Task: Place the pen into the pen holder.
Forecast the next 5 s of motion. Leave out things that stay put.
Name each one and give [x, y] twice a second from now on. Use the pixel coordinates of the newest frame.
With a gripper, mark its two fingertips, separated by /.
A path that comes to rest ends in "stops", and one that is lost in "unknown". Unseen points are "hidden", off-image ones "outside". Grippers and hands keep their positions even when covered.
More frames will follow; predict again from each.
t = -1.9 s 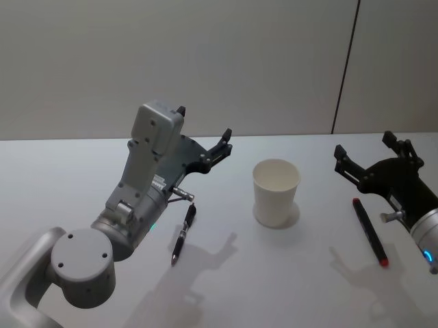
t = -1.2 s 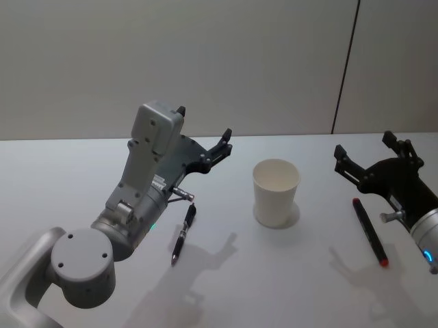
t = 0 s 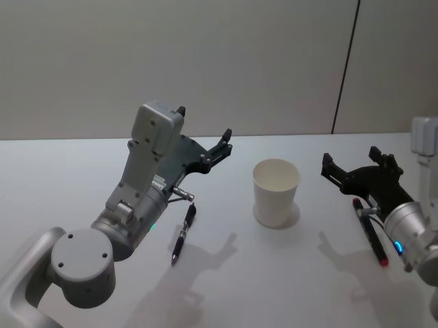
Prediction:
black marker with red ends: [370, 232] [370, 232] [370, 232] [370, 232] [370, 232] [370, 232] [370, 232] [371, 232] [365, 222] [359, 196] [348, 167]
robot's right gripper: [324, 159]/[369, 152] [326, 164]/[370, 159] [333, 174]/[376, 172] [335, 183]/[376, 182] [331, 193]/[371, 190] [334, 203]/[372, 201] [342, 210]/[369, 209] [358, 214]/[366, 214] [352, 205]/[360, 205] [346, 174]/[354, 174] [336, 142]/[344, 141]

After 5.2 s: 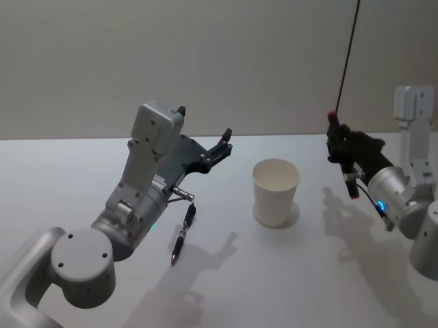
black marker with red ends: [343, 155] [320, 145] [297, 134] [274, 124] [268, 129] [266, 135] [267, 155] [266, 185] [273, 181] [265, 182] [272, 180]
robot's right gripper: [329, 129]/[338, 128] [299, 107]/[307, 104] [274, 102]/[282, 99] [259, 103]/[267, 99] [252, 108]/[260, 105] [251, 113]/[258, 109] [251, 118]/[263, 113] [245, 123]/[275, 110] [250, 119]/[288, 105] [284, 104]/[325, 94] [320, 107]/[364, 102]

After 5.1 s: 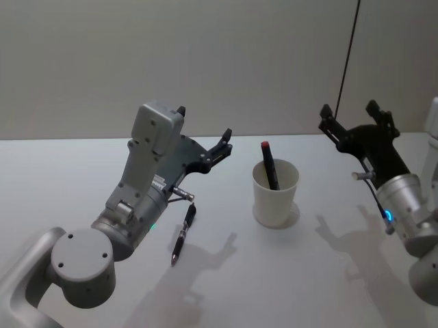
robot's left gripper: [182, 115]/[225, 137] [182, 115]/[225, 137] [182, 115]/[225, 137] [181, 118]/[224, 140] [178, 138]/[220, 155] [171, 164]/[211, 172] [170, 188]/[209, 193] [171, 207]/[208, 211] [168, 220]/[205, 225] [161, 225]/[198, 232] [164, 227]/[193, 234]
robot's right gripper: [325, 111]/[369, 106] [345, 135]/[390, 131] [353, 147]/[399, 144] [356, 151]/[401, 148] stops

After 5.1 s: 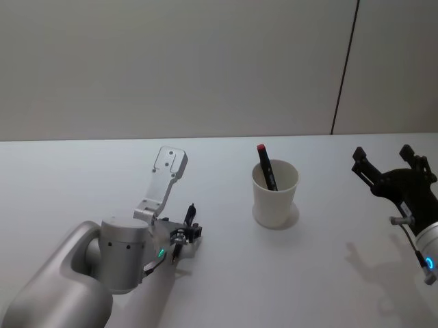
black ballpoint pen: [183, 234] [183, 234] [183, 234] [183, 234] [184, 234] [182, 211] [181, 186] [185, 158] [196, 132] [214, 128] [229, 128]
robot's left gripper: [164, 228]/[192, 235] [166, 231]/[189, 236] [168, 231]/[187, 236] [175, 232]/[186, 236] [178, 233]/[184, 235] [177, 217]/[183, 219] [172, 187]/[179, 189] [178, 159]/[185, 162] [189, 138]/[195, 141] [206, 127]/[213, 131] [220, 133]/[227, 138]

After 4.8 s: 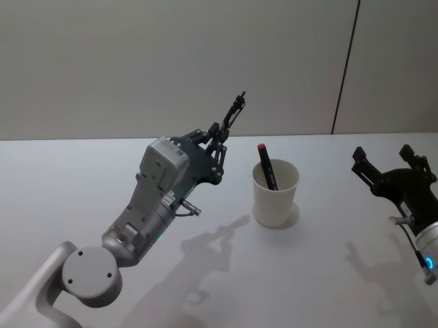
black ballpoint pen: [224, 125] [231, 129] [234, 130] stops
robot's left gripper: [217, 131]/[223, 136] [223, 135]/[230, 140] stops
robot's right gripper: [357, 153]/[402, 150] [357, 153]/[402, 150] [343, 155]/[386, 148] [316, 157]/[355, 145] [289, 152]/[320, 138] [271, 141]/[294, 129] [258, 136]/[278, 126] [248, 131]/[268, 121] [241, 126]/[261, 117] [236, 123]/[253, 115] [235, 121]/[243, 117]

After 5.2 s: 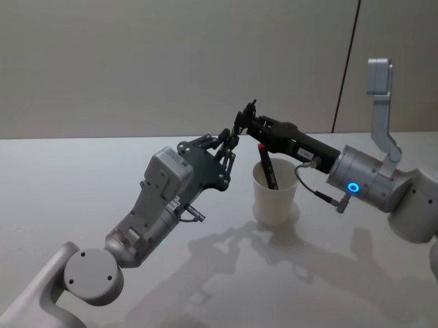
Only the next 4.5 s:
black ballpoint pen: [235, 131] [235, 130] [234, 126] [235, 124] [238, 122] [261, 110] [283, 115] [304, 120] [307, 128] hidden
robot's left gripper: [226, 137]/[233, 142] [226, 136]/[233, 141] [223, 132]/[239, 145] [214, 124]/[248, 152] stops
robot's right gripper: [237, 119]/[242, 117] [239, 116]/[242, 114] [240, 111]/[243, 110] [241, 109]/[244, 107] [247, 103]/[250, 102] [269, 91]/[273, 89] [296, 86]/[301, 84] [312, 99]/[318, 97] [304, 113]/[310, 110] [290, 121]/[306, 114]

